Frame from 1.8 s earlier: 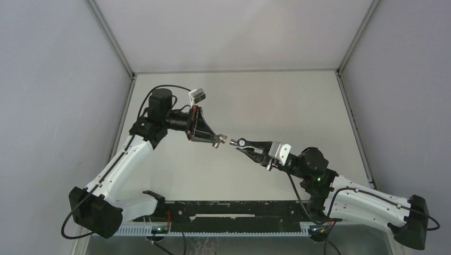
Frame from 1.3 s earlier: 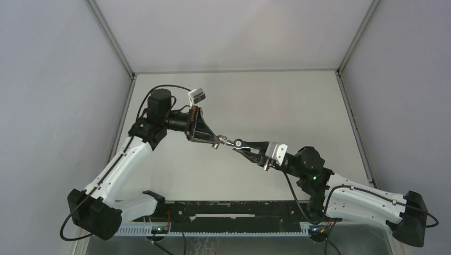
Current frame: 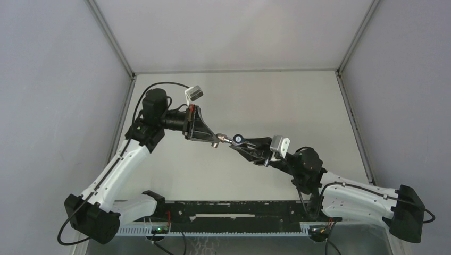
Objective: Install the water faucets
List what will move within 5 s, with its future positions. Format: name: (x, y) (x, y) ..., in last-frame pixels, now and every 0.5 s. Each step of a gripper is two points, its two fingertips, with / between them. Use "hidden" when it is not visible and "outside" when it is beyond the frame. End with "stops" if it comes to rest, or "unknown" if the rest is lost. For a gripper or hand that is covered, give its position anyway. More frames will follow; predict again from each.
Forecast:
chrome water faucet: (238, 142) (239, 137) (239, 132) (234, 122) (231, 125) (231, 130) (229, 132) (228, 132) (227, 136) (224, 138) (223, 135)
metal elbow pipe fitting: (218, 139) (218, 138) (219, 135) (217, 130) (219, 135) (220, 139) hidden hidden hidden (213, 144) (212, 140)
robot's right gripper: (230, 143)/(232, 140) (231, 141)/(232, 138) (231, 136)/(232, 133) (227, 128)/(227, 127) (228, 131)/(228, 132) (229, 135)/(230, 137) (226, 138)/(227, 139) (226, 138)/(226, 140) (226, 138)/(227, 140) (226, 132)/(229, 142) (250, 127)/(251, 131)

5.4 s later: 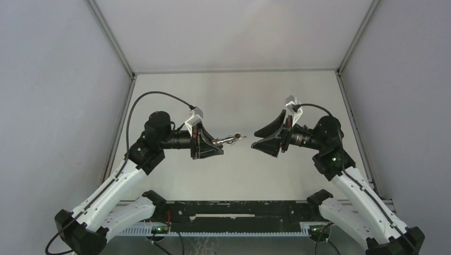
chrome water faucet: (232, 139) (233, 146) (232, 145) (232, 145) (228, 144) (224, 135) (225, 135) (228, 140) (235, 141) (237, 142) (235, 146)
metal elbow pipe fitting: (217, 142) (219, 146) (218, 147) (216, 142) (212, 139) (208, 134) (211, 135) (214, 145) (220, 146) stops
robot's left gripper: (223, 147)/(224, 151) (225, 154)/(225, 157) (225, 155)/(224, 158) (224, 153)/(224, 156) (216, 139)/(218, 144) (212, 135)/(215, 138) (214, 137)/(217, 140) (217, 149)/(220, 152) (225, 151)/(226, 154) (227, 153)/(228, 155) (226, 155)/(227, 157)
robot's right gripper: (251, 144)/(254, 133) (238, 150)/(242, 131) (229, 151)/(230, 137) (227, 146)/(227, 143) (223, 135)/(223, 137) (225, 130)/(226, 145) (225, 131)/(225, 145) (224, 111)/(223, 124) (241, 116)/(250, 118) (244, 138)/(250, 126) (232, 134)/(233, 132)

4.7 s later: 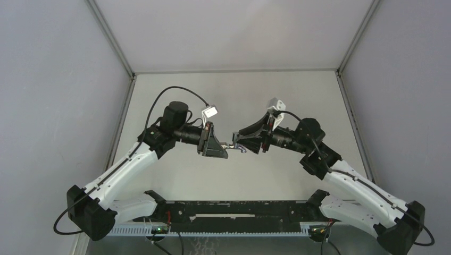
chrome water faucet: (237, 142) (235, 147) (234, 147) (234, 147) (233, 149) (232, 154) (232, 154) (231, 145) (230, 141) (229, 134) (227, 126)
metal elbow pipe fitting: (223, 146) (221, 147) (221, 146) (220, 146) (220, 147) (221, 147) (220, 144) (218, 137) (217, 133) (216, 131) (215, 129)
robot's left gripper: (227, 154)/(228, 155) (225, 155)/(226, 157) (225, 153)/(226, 155) (225, 153)/(226, 155) (224, 155)/(224, 157) (224, 154)/(225, 156) (223, 150)/(224, 154) (219, 137)/(221, 141) (220, 136)/(222, 139) (218, 136)/(220, 138) (217, 133)/(220, 136)
robot's right gripper: (236, 138)/(239, 131) (231, 139)/(232, 136) (249, 138)/(256, 122) (227, 155)/(231, 140) (226, 152)/(229, 143) (229, 150)/(230, 148) (230, 148)/(230, 149) (229, 138)/(229, 149) (227, 141)/(228, 152) (229, 129)/(228, 140) (224, 118)/(226, 126)

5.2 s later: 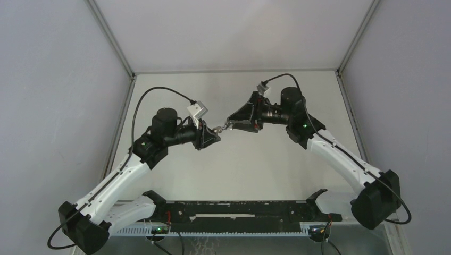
chrome water faucet: (228, 125) (225, 153) (225, 156) (227, 150) (227, 147) (227, 148) (227, 149) (228, 149) (227, 143) (226, 137) (224, 134)
metal elbow pipe fitting: (216, 130) (222, 145) (224, 145) (225, 138) (225, 134) (225, 135) (225, 137) (226, 136) (225, 129) (223, 123) (220, 121)
robot's left gripper: (218, 136)/(220, 139) (222, 145)/(224, 148) (224, 145)/(225, 147) (224, 133)/(226, 134) (224, 129)/(226, 130) (225, 129)/(227, 130) (225, 132)/(228, 135) (227, 136)/(228, 138) (229, 130)/(230, 131) (227, 120)/(227, 121) (222, 120)/(224, 119)
robot's right gripper: (228, 118)/(233, 124) (245, 132)/(251, 123) (236, 146)/(242, 139) (229, 155)/(234, 145) (225, 147)/(226, 143) (225, 148)/(225, 145) (225, 149)/(225, 146) (226, 149)/(225, 146) (228, 144)/(226, 142) (233, 132)/(230, 134) (242, 136)/(250, 134)

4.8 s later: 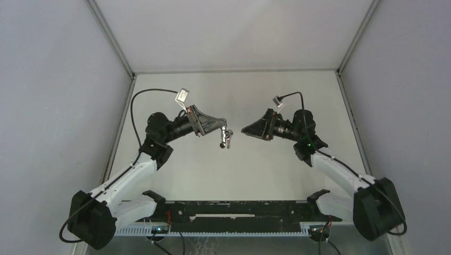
chrome water faucet: (226, 137) (221, 131) (215, 129) (212, 128) (211, 128) (213, 129) (213, 129) (213, 131) stops
metal elbow pipe fitting: (223, 123) (217, 118) (212, 118) (208, 117) (207, 117) (210, 118) (212, 118) (212, 117) (215, 116) (215, 117) (210, 118)
robot's left gripper: (225, 121)/(226, 122) (217, 117)/(219, 116) (211, 117)/(213, 116) (207, 116)/(209, 115) (209, 118)/(211, 117) (212, 117)/(214, 116) (212, 117)/(214, 116) (212, 117)/(214, 116) (216, 113)/(217, 113) (217, 115)/(217, 116) (209, 116)/(210, 115)
robot's right gripper: (242, 129)/(246, 131) (228, 142)/(242, 131) (209, 131)/(224, 123) (207, 133)/(214, 130) (216, 134)/(218, 133) (212, 137)/(218, 132) (210, 133)/(217, 128) (215, 129)/(217, 128) (217, 129)/(217, 128) (221, 130)/(220, 130) (227, 128)/(230, 128)

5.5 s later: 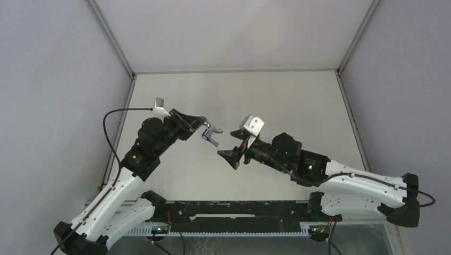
chrome water faucet: (210, 133) (206, 136) (207, 133) (210, 125) (208, 123) (209, 122) (209, 125) (210, 126) (207, 127) stops
robot's left gripper: (202, 120)/(204, 118) (197, 123)/(199, 120) (196, 125)/(198, 122) (197, 122)/(199, 119) (196, 117)/(198, 115) (194, 117)/(196, 114) (196, 120)/(197, 118) (196, 121)/(197, 118) (196, 119)/(197, 116) (199, 118)/(201, 116) (197, 114)/(198, 112)
robot's right gripper: (218, 150)/(230, 133) (204, 149)/(215, 131) (203, 139)/(210, 128) (209, 128)/(215, 121) (215, 118)/(218, 117) (220, 135)/(232, 122) (207, 145)/(216, 129) (206, 130)/(210, 124) (206, 126)/(209, 123) (208, 129)/(209, 127) (207, 123)/(206, 125)

